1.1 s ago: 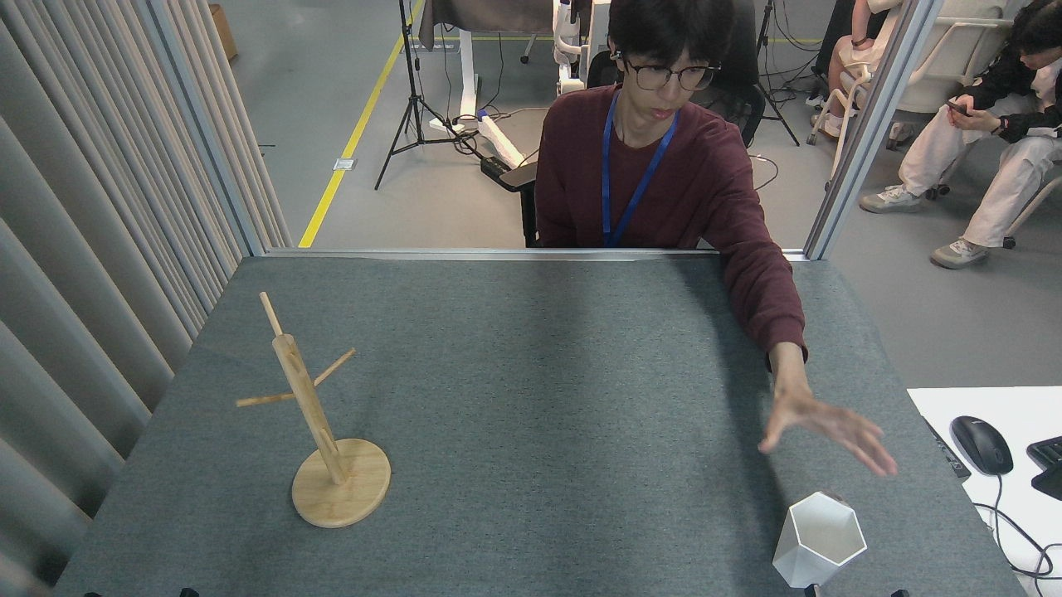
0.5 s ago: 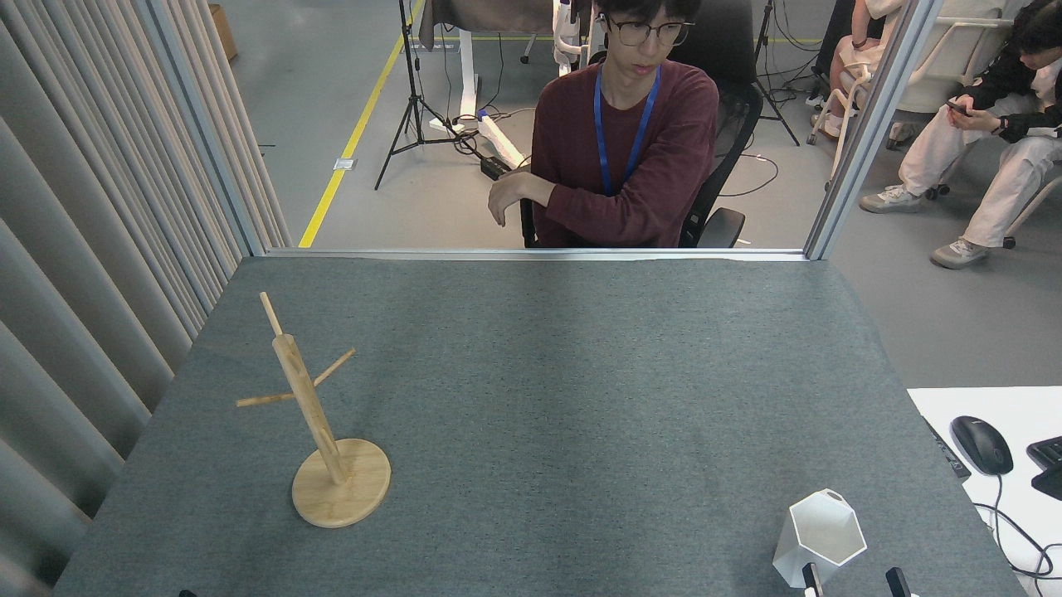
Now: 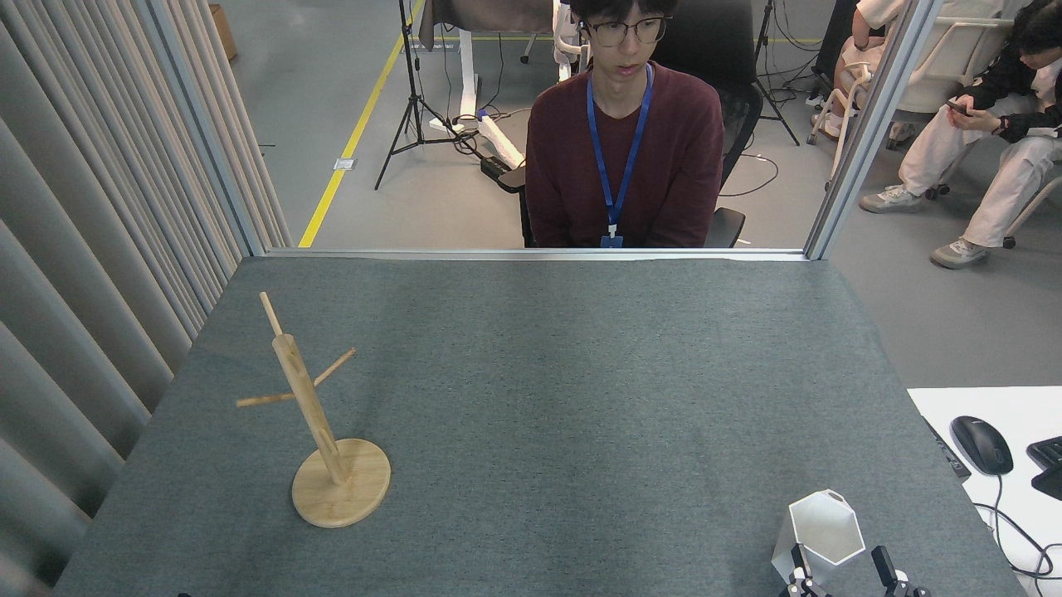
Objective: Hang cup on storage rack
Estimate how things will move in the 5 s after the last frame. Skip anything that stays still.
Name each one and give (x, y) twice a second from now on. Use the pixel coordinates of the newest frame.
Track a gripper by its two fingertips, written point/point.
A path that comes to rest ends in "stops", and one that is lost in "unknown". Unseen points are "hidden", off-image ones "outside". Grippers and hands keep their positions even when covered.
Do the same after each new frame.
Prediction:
white hexagonal cup: (816, 537) (820, 534) (798, 506) (702, 444) (558, 458) (510, 490) (490, 502) (488, 501) (448, 502) (317, 504) (205, 477)
robot's left gripper: outside/(182, 591) outside/(177, 591) (125, 567)/(209, 565) (368, 480)/(435, 520) (475, 481)/(536, 537) (479, 477)/(540, 533) (499, 474)/(533, 505) (503, 470)/(527, 492) (493, 479)/(519, 501) (320, 487)/(352, 497) (195, 434)/(230, 440)
robot's right gripper: (872, 545)/(798, 546) (851, 533)/(781, 535) (828, 493)/(793, 494) (700, 429)/(664, 439) (562, 446)/(526, 464) (525, 475)/(488, 497) (493, 493)/(456, 519) (519, 484)/(441, 538) (669, 410)/(588, 422) (800, 523)/(723, 521) (808, 544)/(729, 541)

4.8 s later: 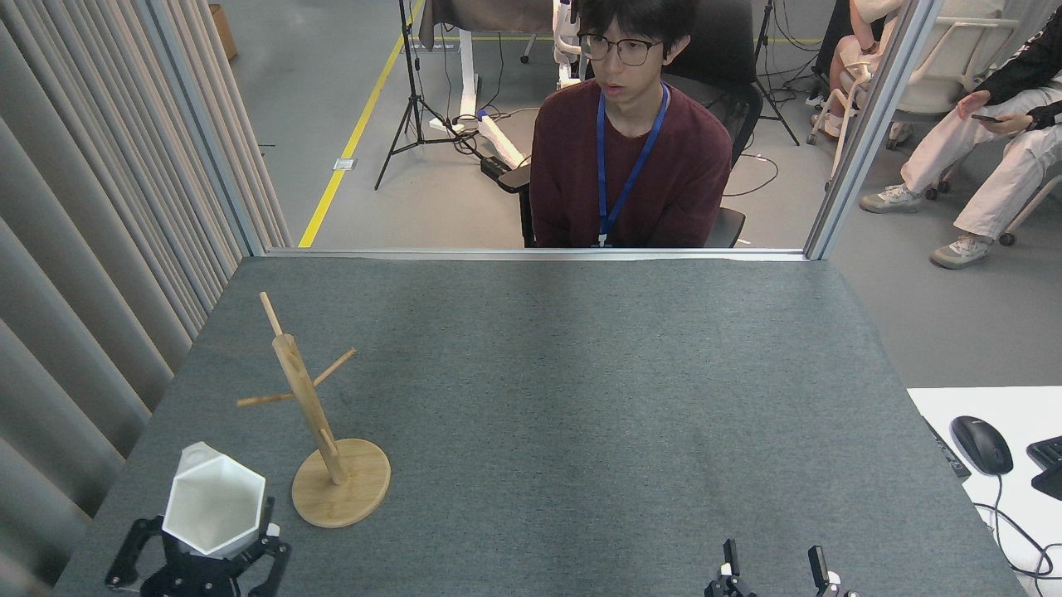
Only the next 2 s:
white hexagonal cup: (216, 502) (189, 441) (250, 430) (283, 431) (285, 444)
robot's left gripper: (224, 474)/(258, 480) (192, 414)/(226, 422) (251, 403)/(281, 416) (259, 404)/(328, 439) (227, 491)/(302, 517)

